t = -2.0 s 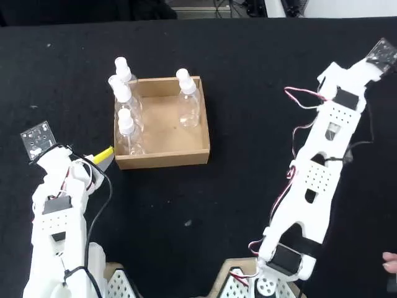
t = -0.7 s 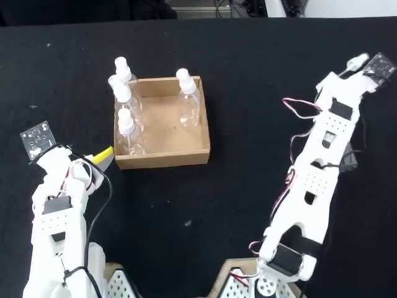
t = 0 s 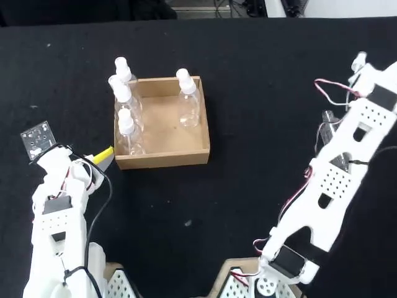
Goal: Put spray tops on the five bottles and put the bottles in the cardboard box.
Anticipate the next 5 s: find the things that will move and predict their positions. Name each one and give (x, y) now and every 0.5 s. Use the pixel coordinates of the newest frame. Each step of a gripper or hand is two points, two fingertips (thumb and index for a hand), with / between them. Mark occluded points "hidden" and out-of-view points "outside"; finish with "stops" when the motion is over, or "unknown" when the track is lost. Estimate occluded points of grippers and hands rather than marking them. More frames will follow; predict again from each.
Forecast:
white spray top with tube: (353, 78) (355, 79) (355, 79) (356, 79) (361, 81) (368, 82) (368, 83) (362, 81) (362, 81) (366, 81) (378, 82)
right gripper: (366, 75)/(375, 81) (359, 78)/(368, 83) (353, 88)/(363, 91) (356, 94)/(365, 97) (363, 98)/(371, 102) (369, 99)/(378, 104) (371, 98)/(379, 103) (366, 95)/(375, 100) (355, 97)/(364, 100) (365, 104)/(373, 107) (393, 124)/(396, 129)

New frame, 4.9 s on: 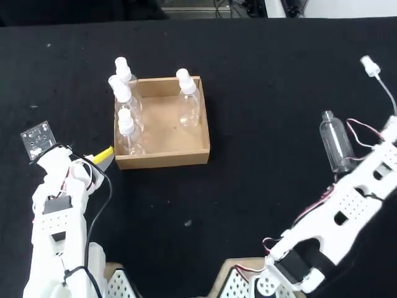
white spray top with tube: (380, 81) (372, 83) (372, 83) (363, 86) (357, 88) (354, 88) (351, 88) (347, 88) hidden hidden hidden
right gripper: (393, 124)/(396, 129) outside (375, 101)/(383, 105) (368, 104)/(377, 108) (366, 109)/(375, 112) (362, 93)/(370, 96) (356, 82)/(364, 85) (344, 90)/(353, 92) (329, 91)/(341, 93) (321, 86)/(334, 87) (327, 79)/(338, 80)
human hand on the right: outside outside outside outside outside outside outside (378, 289)/(385, 272) (368, 296)/(357, 285) outside outside

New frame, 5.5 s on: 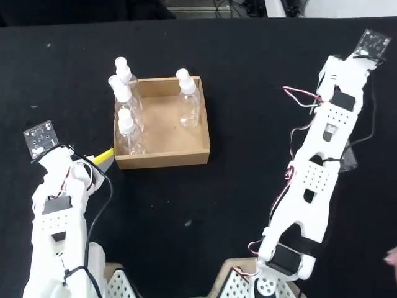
white spray top with tube: hidden (328, 83) hidden (317, 79) (317, 79) (318, 79) hidden hidden hidden (318, 80) (318, 80)
right gripper: (336, 71)/(345, 74) (326, 79)/(337, 81) (316, 82)/(331, 84) (314, 86)/(328, 87) (304, 88)/(318, 86) (302, 85)/(316, 82) (315, 68)/(327, 69) (316, 65)/(323, 66) (313, 67)/(321, 68) (310, 74)/(323, 76) (308, 82)/(328, 83)
human hand on the right: (386, 259)/(390, 253) (363, 264)/(366, 236) (355, 280)/(357, 251) (366, 294)/(368, 267) outside outside outside (381, 240)/(373, 229) (373, 244)/(360, 234) (364, 271)/(359, 247) (360, 296)/(362, 257)

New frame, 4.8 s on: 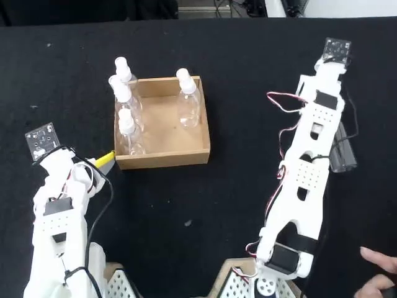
right gripper: (307, 81)/(326, 83) (310, 84)/(331, 84) (312, 85)/(334, 85) (310, 87)/(332, 86) (309, 89)/(331, 88) (316, 90)/(333, 91) (317, 94)/(330, 95) (315, 92)/(324, 93) (314, 91)/(322, 92) stops
human hand on the right: (357, 296)/(362, 250) (365, 297)/(363, 268) (371, 297)/(367, 277) (368, 297)/(364, 280) (366, 297)/(360, 283) (376, 297)/(371, 290) outside outside outside outside outside

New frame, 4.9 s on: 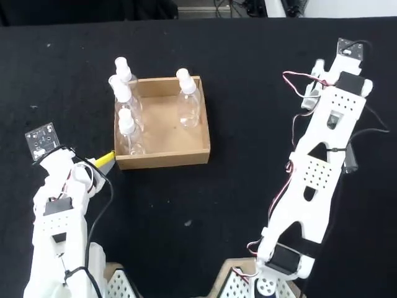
white spray top with tube: (315, 86) (315, 87) (316, 88) (317, 96) (310, 106) (299, 110) (294, 109) hidden hidden hidden hidden
right gripper: (313, 91)/(320, 92) (313, 92)/(321, 94) (316, 90)/(325, 93) (319, 90)/(328, 93) (326, 94)/(336, 96) (314, 97)/(329, 99) (308, 93)/(325, 95) (306, 90)/(324, 92) (299, 91)/(319, 92) (292, 93)/(314, 94) (286, 99)/(305, 101)

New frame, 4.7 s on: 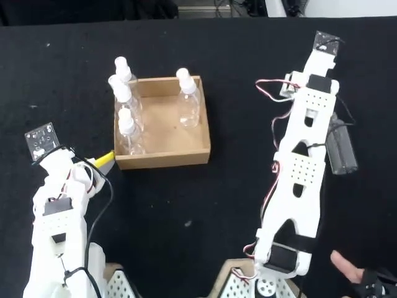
white spray top with tube: hidden (281, 120) (277, 128) (271, 141) (265, 153) hidden hidden hidden hidden (114, 202) (114, 202)
left gripper: (115, 152)/(112, 155) (115, 152)/(112, 155) (115, 152)/(112, 155) (115, 152)/(112, 155) (115, 152)/(112, 155) (93, 151)/(89, 153) (61, 154)/(57, 153) (45, 166)/(40, 164) (47, 172)/(42, 169) (85, 174)/(84, 170) (109, 179)/(107, 176)
right gripper: (288, 96)/(312, 97) (284, 101)/(300, 103) (278, 109)/(292, 111) (271, 119)/(285, 121) (263, 129)/(278, 131) (219, 166)/(231, 161) (158, 205)/(166, 193) (117, 203)/(125, 191) (119, 195)/(132, 179) (226, 174)/(242, 161) (319, 157)/(341, 153)

